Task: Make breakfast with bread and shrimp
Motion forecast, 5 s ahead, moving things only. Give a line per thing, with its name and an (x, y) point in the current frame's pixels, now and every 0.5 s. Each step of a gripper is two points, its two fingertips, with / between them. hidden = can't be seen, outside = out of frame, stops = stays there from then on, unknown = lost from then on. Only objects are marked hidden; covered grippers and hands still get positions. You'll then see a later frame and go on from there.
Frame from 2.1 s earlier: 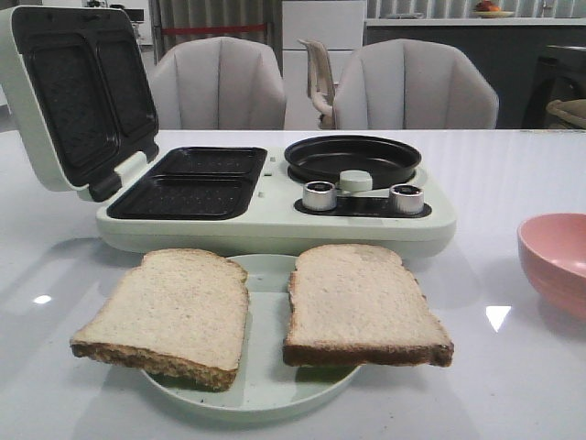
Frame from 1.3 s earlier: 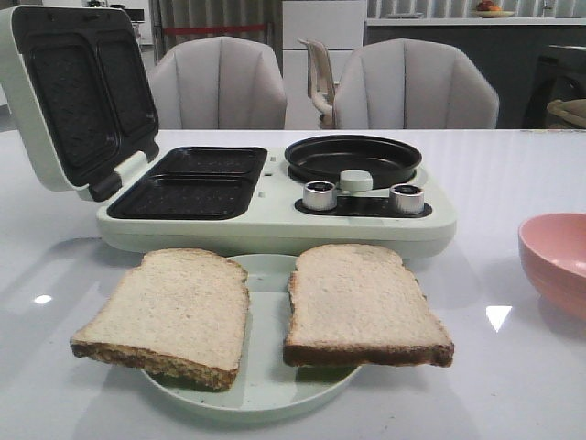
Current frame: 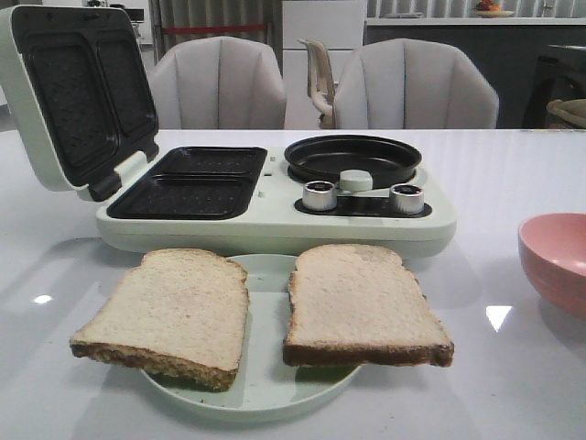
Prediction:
bread slice with seeded crust: (167, 314) (167, 314) (167, 314) (167, 314) (167, 314) (171, 303) (180, 232) (190, 101) (199, 117) (207, 137) (214, 154)
robot's left gripper: outside outside outside (82, 287)/(81, 379) (122, 284)/(115, 364) (122, 287)/(121, 324) (86, 139)/(92, 166) (98, 40)/(107, 62) (148, 28)/(154, 44) (178, 85)/(183, 103) (158, 104)/(166, 143)

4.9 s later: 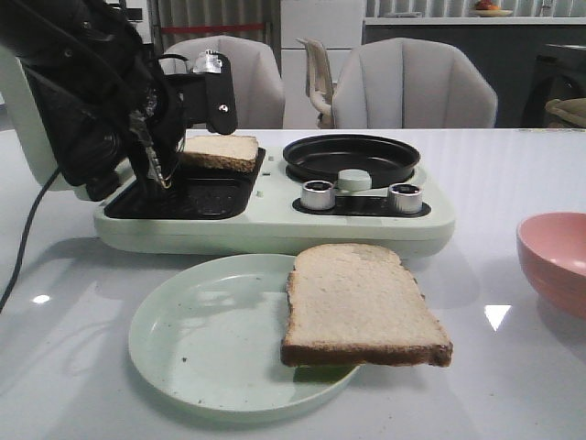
bread slice with dark crust: (363, 307) (363, 307) (363, 307) (363, 307) (363, 307) (363, 307) (363, 307) (361, 308) (352, 312) (337, 286) (236, 132)
robot's left gripper: (164, 104)/(172, 142) outside/(127, 39) (48, 29)/(88, 86) (3, 224)/(36, 271) outside outside outside stops
robot's right gripper: outside outside outside outside outside outside (451, 308)/(514, 337) (386, 313)/(439, 336) (386, 302)/(410, 313) (383, 264)/(407, 276) (271, 96)/(292, 111)

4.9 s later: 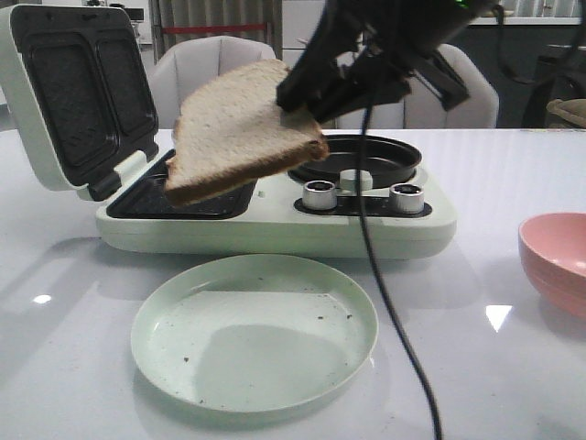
bread slice with dark crust: (243, 132) (186, 130) (184, 147) (182, 164) (180, 177) (180, 177) (180, 177) (180, 177) (180, 177) (180, 177) (181, 184)
mint green sandwich maker lid: (79, 99) (79, 99) (79, 99) (79, 99) (79, 99) (79, 99) (79, 99) (81, 98) (85, 97) (136, 105) (175, 139)
robot's left gripper: outside outside outside outside outside outside outside outside outside (22, 13)/(30, 6) outside
robot's right gripper: (286, 106)/(308, 121) (221, 117)/(238, 129) (208, 144)/(242, 165) (286, 61)/(328, 70) (518, 108)/(577, 103) outside stops

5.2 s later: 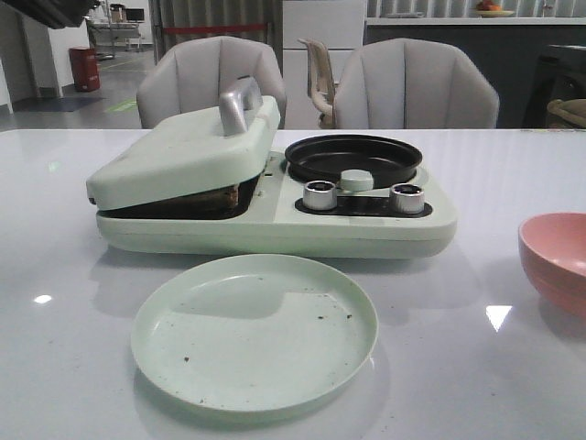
pink bowl: (575, 264) (575, 264) (575, 264) (575, 264) (575, 262) (576, 252) (577, 241) (558, 166) (522, 41) (430, 4) (388, 6)
orange shrimp: hidden hidden hidden hidden hidden hidden hidden hidden (547, 51) (431, 21) (394, 37)

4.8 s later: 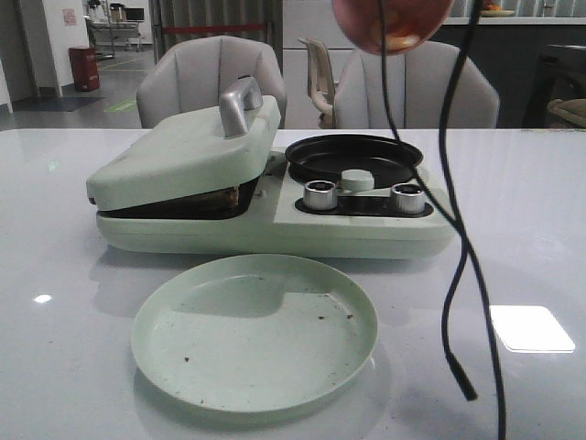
pink bowl: (392, 8) (382, 2) (384, 22) (373, 15) (389, 19) (526, 84) (584, 226) (584, 254) (584, 259) stops
orange shrimp: (399, 39) (384, 31) (385, 65) (335, 145) (325, 164) stops

